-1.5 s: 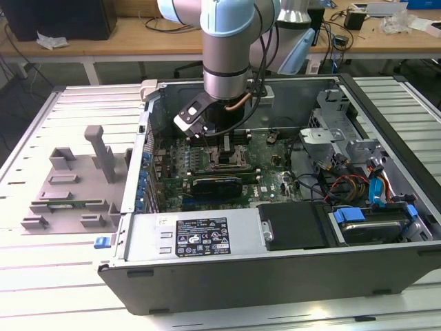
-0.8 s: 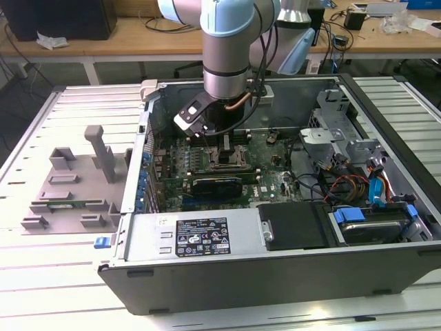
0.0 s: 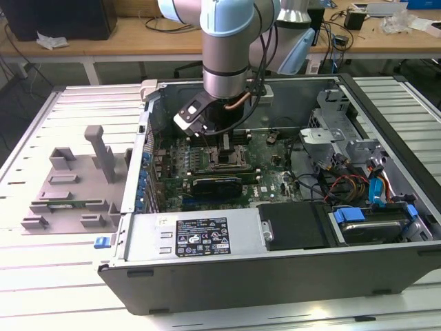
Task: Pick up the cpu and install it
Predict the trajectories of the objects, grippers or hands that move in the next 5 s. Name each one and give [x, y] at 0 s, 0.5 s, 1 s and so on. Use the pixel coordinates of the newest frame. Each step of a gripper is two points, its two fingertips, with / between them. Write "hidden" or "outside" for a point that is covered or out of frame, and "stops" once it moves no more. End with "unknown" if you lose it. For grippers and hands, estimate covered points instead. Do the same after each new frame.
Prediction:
gripper: [223, 161]/[223, 161] [223, 161]/[223, 160] [223, 157]/[223, 156] [223, 151]/[223, 151] [224, 148]/[224, 148] [226, 146]/[226, 146] [230, 146]/[230, 146] stops

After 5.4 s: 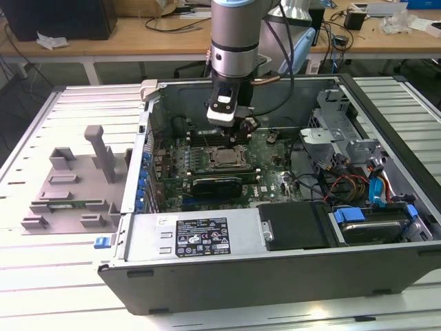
gripper: [230, 147]/[230, 147] [230, 148]/[230, 147] [230, 148]/[230, 148] [230, 148]/[230, 148] [230, 148]/[230, 148] [230, 149]/[230, 149] [230, 149]/[230, 149] [230, 149]/[230, 149] [230, 149]/[230, 149] [227, 149]/[226, 149] [220, 149]/[220, 149]

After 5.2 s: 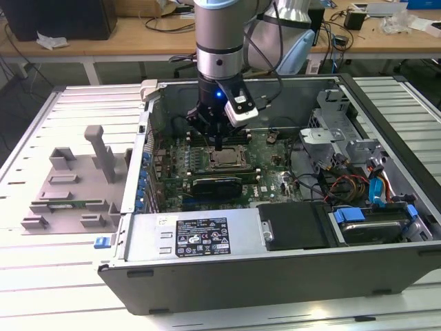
gripper: [219, 149]/[218, 149] [211, 149]/[210, 149] [200, 149]/[200, 149] [198, 150]/[197, 150] [197, 143]/[197, 143] [194, 140]/[194, 140] [193, 133]/[193, 133] [195, 133]/[195, 133] [202, 133]/[202, 133] [211, 132]/[211, 132] [216, 132]/[216, 132]

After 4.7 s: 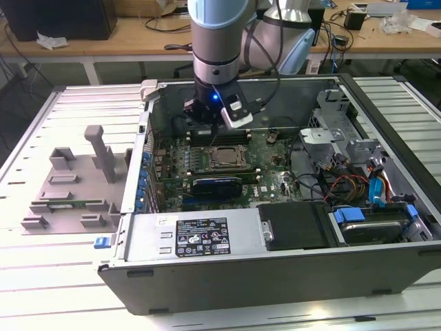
gripper: [214, 132]/[214, 132] [216, 132]/[216, 132] [218, 134]/[218, 134] [219, 136]/[219, 136] [222, 137]/[222, 137] [223, 137]/[222, 137] [225, 136]/[225, 136] [229, 137]/[228, 137] [227, 139]/[227, 139] stops

